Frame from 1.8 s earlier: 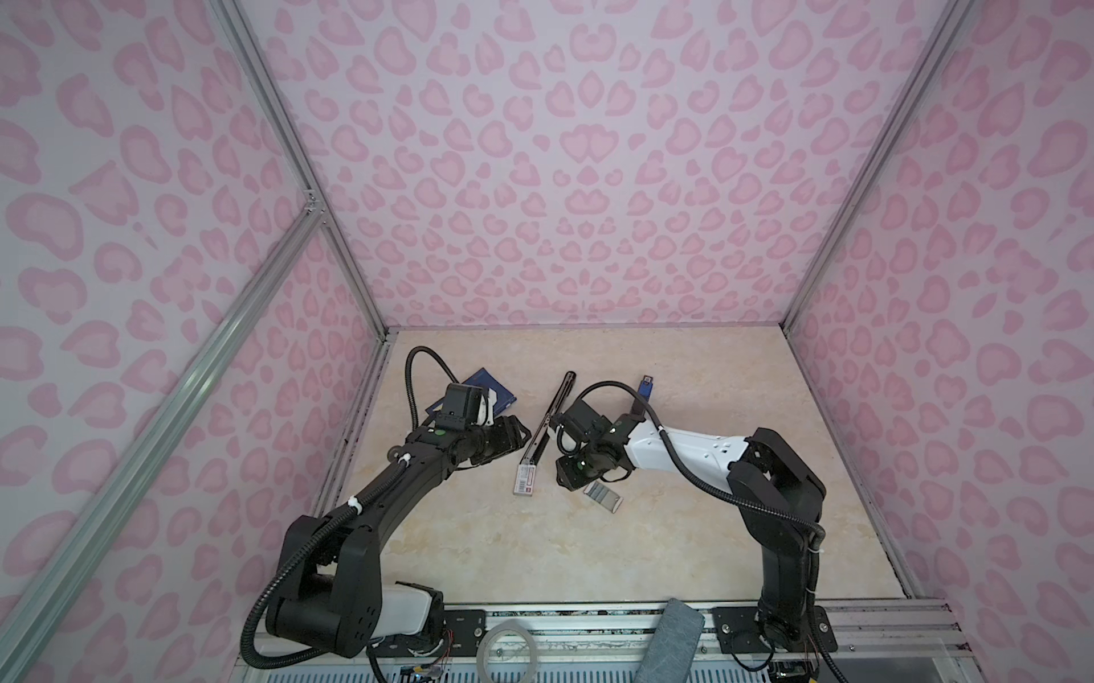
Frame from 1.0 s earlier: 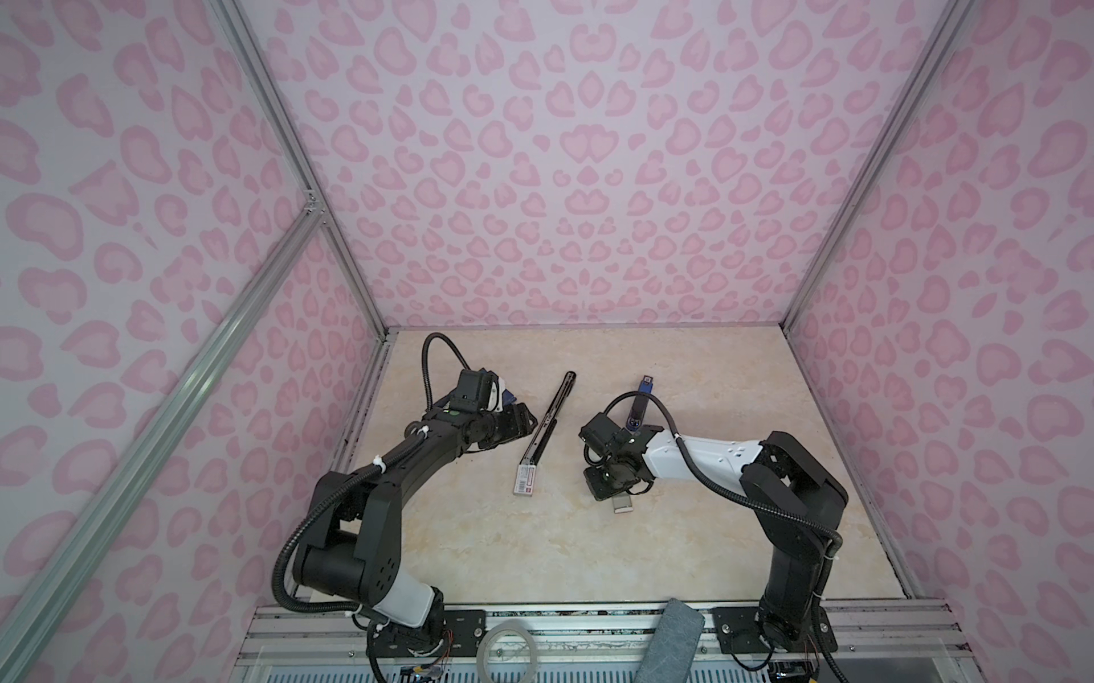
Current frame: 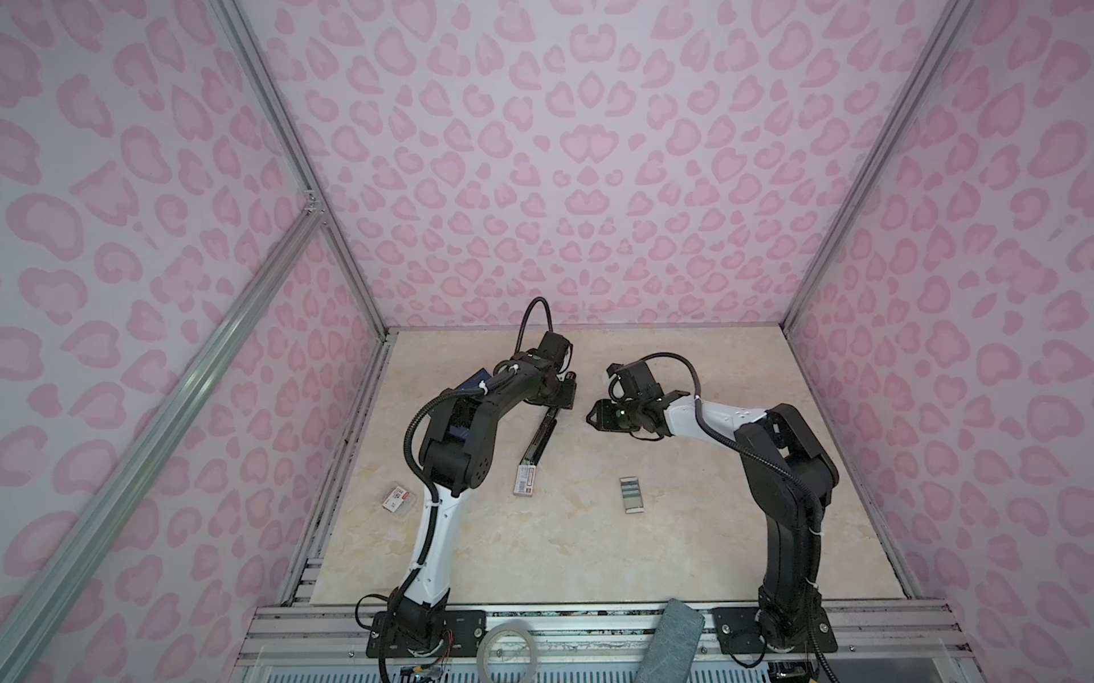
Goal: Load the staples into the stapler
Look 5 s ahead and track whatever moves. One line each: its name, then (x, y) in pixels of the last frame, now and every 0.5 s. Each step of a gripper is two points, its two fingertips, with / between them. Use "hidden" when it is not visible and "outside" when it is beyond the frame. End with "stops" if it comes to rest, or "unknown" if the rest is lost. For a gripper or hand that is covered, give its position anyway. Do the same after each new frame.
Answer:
black stapler: (549, 418) (563, 425) (568, 430) (578, 441) (578, 441) (583, 441) stops
robot's left gripper: (553, 399)/(572, 402) (574, 409)/(590, 413) (586, 408)/(601, 413) (598, 411)/(606, 415) (600, 409)/(608, 413) (606, 410)/(614, 415) (604, 406)/(617, 414) (555, 435)/(575, 444) (538, 476)/(559, 483) (545, 478)/(558, 483) (551, 477)/(559, 480)
robot's right gripper: (588, 419)/(601, 419) (619, 413)/(631, 417) (612, 404)/(625, 409) (611, 398)/(624, 406) (612, 391)/(623, 400) (607, 388)/(614, 396) (609, 386)/(614, 392) stops

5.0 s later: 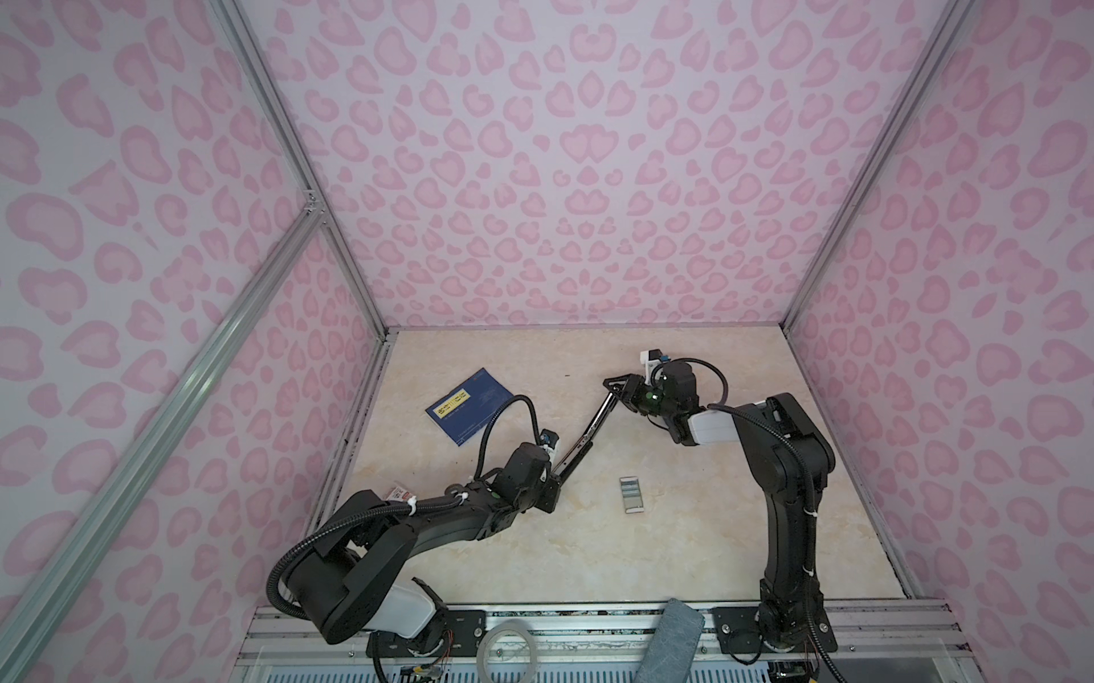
robot's left gripper: (550, 477)/(559, 481) (555, 476)/(560, 478) (558, 475)/(563, 477) (559, 470)/(564, 472) (560, 466)/(566, 468) (562, 459)/(568, 462) (564, 454)/(570, 457) (566, 451)/(571, 454) (564, 449)/(569, 451) (568, 462)/(574, 465) (562, 468)/(578, 475)
robot's right gripper: (604, 382)/(609, 387) (605, 379)/(610, 384) (596, 384)/(604, 386) (583, 396)/(593, 394) (575, 404)/(585, 400) (570, 411)/(582, 406) (567, 417)/(580, 411) (563, 423)/(578, 416) (559, 420)/(575, 413) (598, 422)/(614, 419) (615, 427)/(632, 424)

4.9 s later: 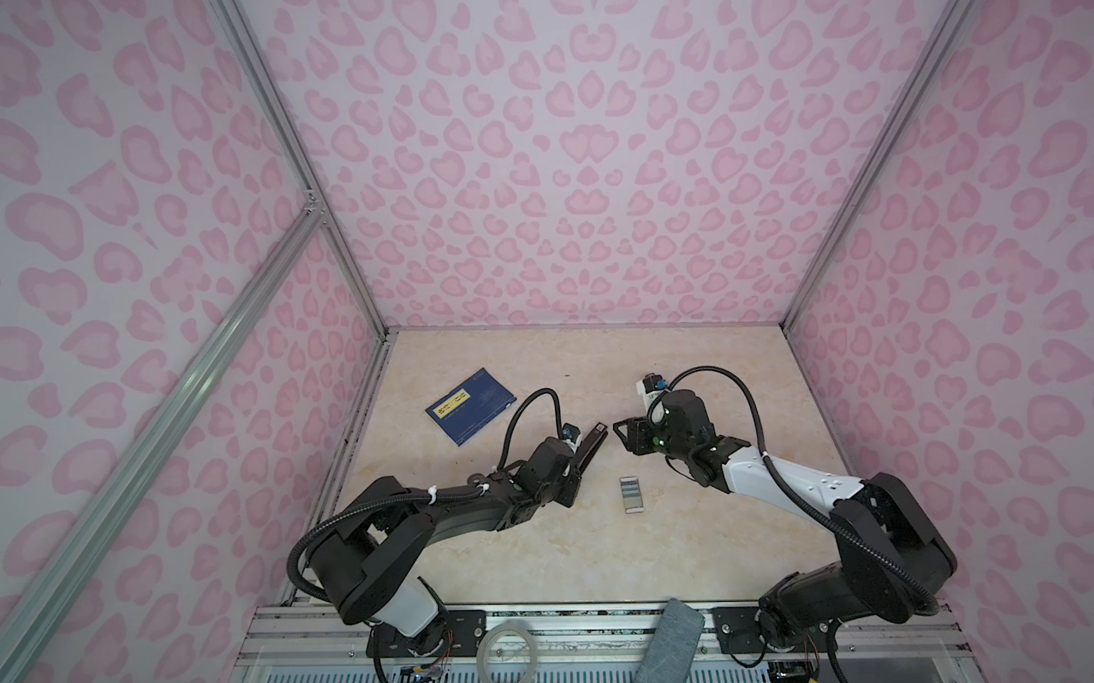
black stapler: (585, 451) (586, 452) (585, 454) (585, 453) (578, 448) (578, 426) (585, 404) stops
robot's left gripper: (565, 469)/(578, 475) (561, 449)/(588, 459) (570, 455)/(586, 463) (573, 462)/(583, 467) (569, 457)/(579, 461) (567, 429)/(577, 432) (579, 409)/(590, 411) (548, 409)/(588, 412) (519, 428)/(561, 429) (470, 434)/(514, 429) (400, 434)/(445, 422)
robot's right gripper: (614, 427)/(631, 424) (621, 432)/(638, 429) (627, 440)/(644, 438) (627, 441)/(644, 439) (629, 439)/(645, 437) (634, 440)/(650, 438) (640, 444)/(657, 442) (644, 439)/(666, 438) (639, 437)/(675, 435) (660, 423)/(701, 421) (745, 425)/(793, 437)

